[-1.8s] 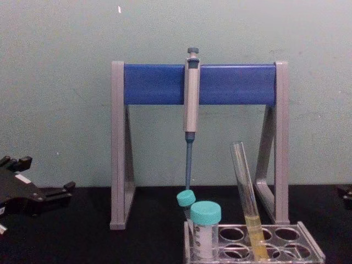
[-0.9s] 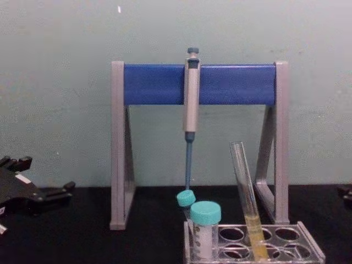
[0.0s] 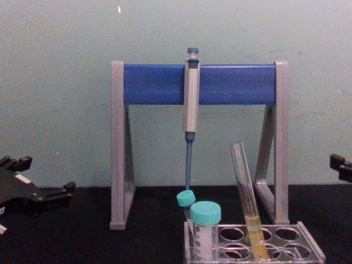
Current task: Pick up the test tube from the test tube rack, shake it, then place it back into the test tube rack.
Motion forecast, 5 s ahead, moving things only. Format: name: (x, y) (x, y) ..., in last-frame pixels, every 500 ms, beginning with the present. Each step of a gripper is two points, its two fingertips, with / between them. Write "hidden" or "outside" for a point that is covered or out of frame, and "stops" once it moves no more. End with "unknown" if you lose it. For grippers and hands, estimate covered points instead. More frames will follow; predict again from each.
glass test tube with yellow liquid: (250, 208) (250, 208) (250, 208) (250, 208) (250, 208) (250, 208) (250, 208) (251, 207) (252, 207) (252, 197) (259, 152)
robot's right gripper: (335, 161)/outside (296, 165)/(328, 140) (259, 185)/(287, 159) (237, 190)/(266, 166) (227, 187)/(256, 165) (227, 184)/(255, 164) (228, 182)/(252, 165) (236, 176)/(246, 169) (238, 175)/(245, 170) (239, 170)/(246, 165) (250, 121)/(257, 118)

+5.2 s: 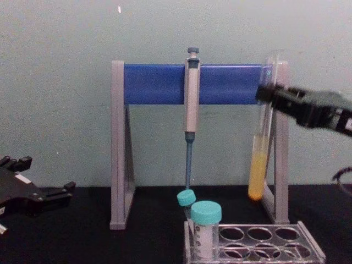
glass test tube with yellow liquid: (263, 125) (273, 114) (284, 124) (295, 134) (300, 137) (282, 117) (295, 125) (308, 133) (281, 114) (265, 113) (298, 124)
robot's right gripper: (260, 91)/(267, 89) (273, 80)/(280, 78) (269, 77)/(276, 75) (271, 85)/(275, 82) (299, 104)/(305, 99) (280, 85)/(287, 82) (284, 90)/(288, 89) (303, 100)/(309, 96) (277, 84)/(284, 80) (267, 74)/(271, 73) (306, 97)/(310, 95)

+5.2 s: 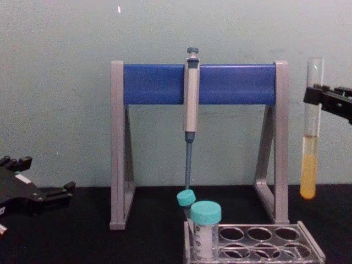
glass test tube with yellow liquid: (312, 128) (277, 114) (263, 116) (290, 127) (288, 124) (282, 127) (263, 146) (260, 162) (258, 178) (255, 194) (255, 199)
robot's right gripper: (308, 93)/(313, 90) (274, 81)/(281, 79) (263, 75)/(267, 75) (290, 88)/(294, 86) (286, 87)/(290, 85) (282, 87)/(287, 85) (260, 109)/(264, 105) (252, 129)/(257, 125) (249, 143)/(254, 139) (246, 159)/(251, 155) (245, 167)/(250, 163)

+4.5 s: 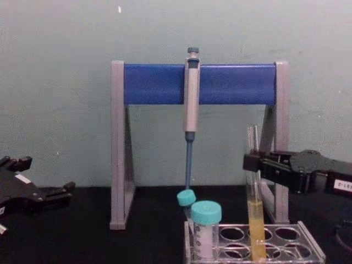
glass test tube with yellow liquid: (255, 194) (255, 199) (256, 204) (255, 207) (254, 207) stops
robot's right gripper: (246, 159)/(251, 155) (245, 167)/(250, 163) (246, 172)/(251, 168) (245, 175)/(250, 170) (245, 174)/(250, 170) (239, 177)/(252, 165) (237, 182)/(256, 162) (242, 164)/(262, 146) (304, 95)/(339, 88) (321, 178)/outside (322, 193)/outside

